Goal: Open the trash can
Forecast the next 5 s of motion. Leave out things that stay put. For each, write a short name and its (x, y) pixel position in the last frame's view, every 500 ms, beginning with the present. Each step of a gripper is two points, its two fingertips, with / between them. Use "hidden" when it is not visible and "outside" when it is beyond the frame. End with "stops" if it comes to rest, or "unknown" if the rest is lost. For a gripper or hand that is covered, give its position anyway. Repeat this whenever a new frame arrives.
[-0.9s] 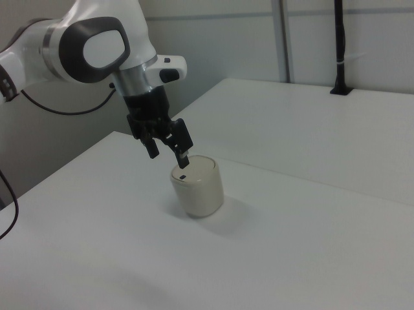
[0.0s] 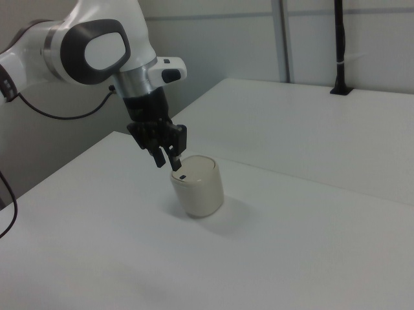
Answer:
cream trash can lid: (193, 169) (193, 169) (193, 169) (193, 169) (193, 169) (193, 169) (193, 169) (194, 168) (195, 161) (197, 154) (199, 147)
gripper: (178, 168)/(164, 165) (171, 167)/(171, 167) (171, 168)/(171, 168) (185, 167)/(185, 167) (186, 168)/(185, 168) (187, 170)/(187, 170) (188, 174)/(187, 174) (187, 170)/(187, 170) (181, 149)/(180, 149) (173, 154)/(172, 154) (171, 160)/(170, 160)

